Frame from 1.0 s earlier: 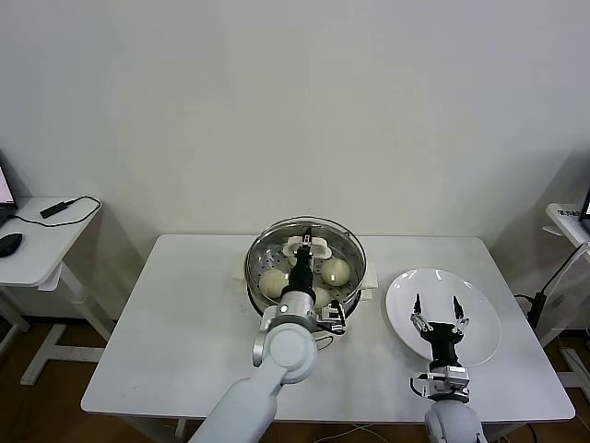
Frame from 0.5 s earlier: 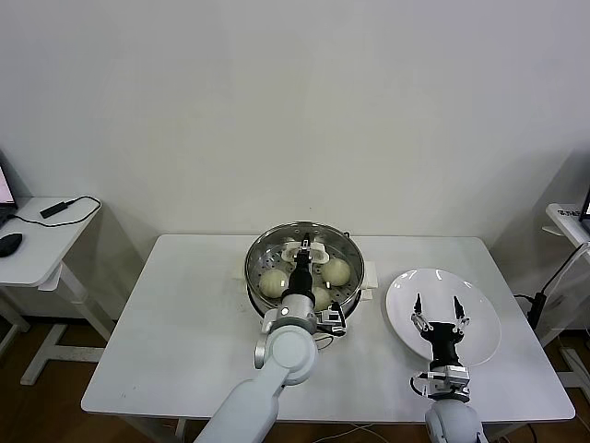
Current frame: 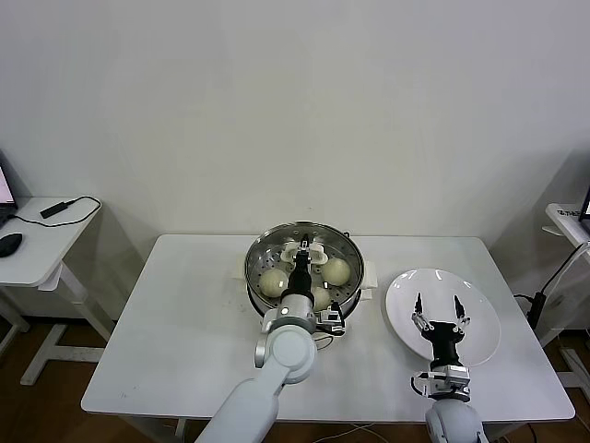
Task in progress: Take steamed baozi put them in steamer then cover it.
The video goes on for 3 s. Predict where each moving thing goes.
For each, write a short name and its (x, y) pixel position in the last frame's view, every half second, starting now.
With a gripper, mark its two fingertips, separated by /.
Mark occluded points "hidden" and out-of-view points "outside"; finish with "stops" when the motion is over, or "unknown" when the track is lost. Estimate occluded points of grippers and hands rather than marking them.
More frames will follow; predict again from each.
robot's left gripper: (307, 233)/(306, 237) (307, 233)/(307, 241) (308, 228)/(307, 252) (283, 227)/(291, 255) (218, 212)/(249, 234) (187, 243)/(223, 254) (177, 258)/(213, 267)
robot's right gripper: (459, 296)/(422, 293) (458, 296)/(422, 294) (456, 295)/(419, 292) (453, 292)/(417, 290) (446, 300)/(411, 299) (444, 303)/(409, 302) (447, 305)/(412, 304)

